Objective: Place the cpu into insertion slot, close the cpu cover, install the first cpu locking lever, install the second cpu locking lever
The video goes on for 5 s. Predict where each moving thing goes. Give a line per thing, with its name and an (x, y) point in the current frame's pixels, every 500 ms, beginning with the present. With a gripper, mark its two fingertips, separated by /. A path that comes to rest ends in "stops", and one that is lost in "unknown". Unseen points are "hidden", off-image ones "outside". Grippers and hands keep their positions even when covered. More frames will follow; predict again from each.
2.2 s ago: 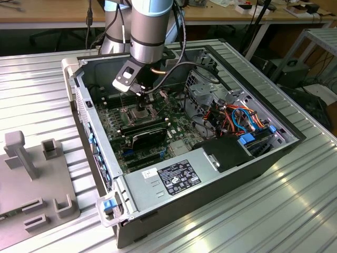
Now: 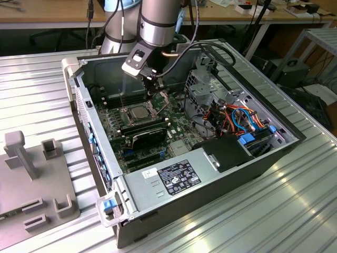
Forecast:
gripper: (148, 98)/(148, 98) (150, 95)/(150, 95) (155, 94)/(155, 93) (159, 93)/(159, 93) (165, 92)/(165, 91) (171, 91)/(171, 90) (172, 93)/(172, 93) (171, 94)/(171, 94) (170, 95)/(170, 95) (169, 96)/(169, 95) (168, 96)/(168, 96)

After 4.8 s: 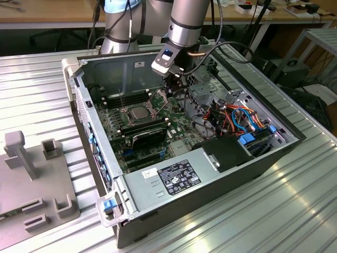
metal cpu socket cover: (157, 103) (157, 103) (156, 102) (155, 101) (153, 101) (152, 100) (146, 105) (140, 111) stops
gripper: (168, 96)/(168, 96) (167, 96)/(167, 96) (165, 96)/(165, 96) (164, 96)/(164, 96) (162, 97)/(161, 97) (160, 97)/(160, 97) (157, 98)/(157, 98) (154, 98)/(154, 98) stops

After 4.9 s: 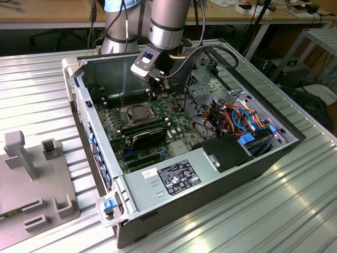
gripper: (153, 99)/(153, 99) (150, 100)/(150, 100) (147, 102)/(147, 101) (144, 103)/(144, 103) (140, 105)/(139, 105) (137, 106)/(137, 106) (135, 108)/(135, 108) stops

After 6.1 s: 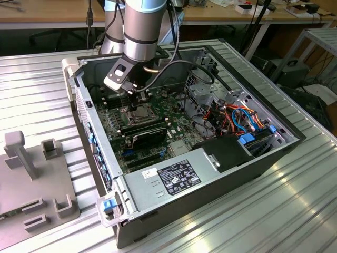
thin metal cpu locking lever: (121, 100) (121, 100) (121, 100) (121, 100) (121, 100) (121, 100) (121, 100) (121, 100) (124, 100) (126, 101) (129, 101)
gripper: (133, 109)/(133, 109) (131, 108)/(131, 108) (123, 110)/(123, 109) (116, 106)/(115, 106) (112, 103)/(112, 103) (112, 102)/(112, 102) (113, 102)/(113, 102) (116, 102)/(116, 101) (119, 101)/(119, 101) (123, 100)/(123, 100) (127, 100)/(127, 100)

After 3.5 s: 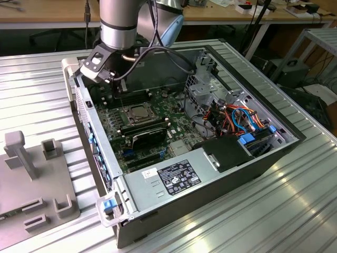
thin metal cpu locking lever: (121, 100) (124, 100) (126, 101) (129, 101) stops
gripper: (116, 102)/(116, 101) (119, 101)/(119, 101) (123, 100)/(123, 100) (127, 100)/(127, 100) (128, 100)/(128, 100) (129, 100)/(129, 100) stops

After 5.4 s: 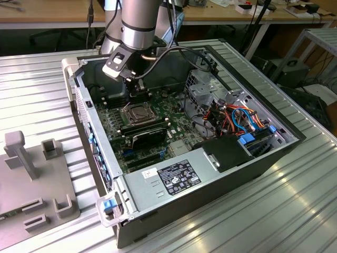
gripper: (131, 100)/(131, 99) (131, 100)/(131, 100) (132, 101)/(132, 101) (132, 101)/(132, 101) (132, 99)/(132, 98) (133, 97)/(133, 96) (135, 99)/(135, 99) (138, 104)/(138, 103) stops

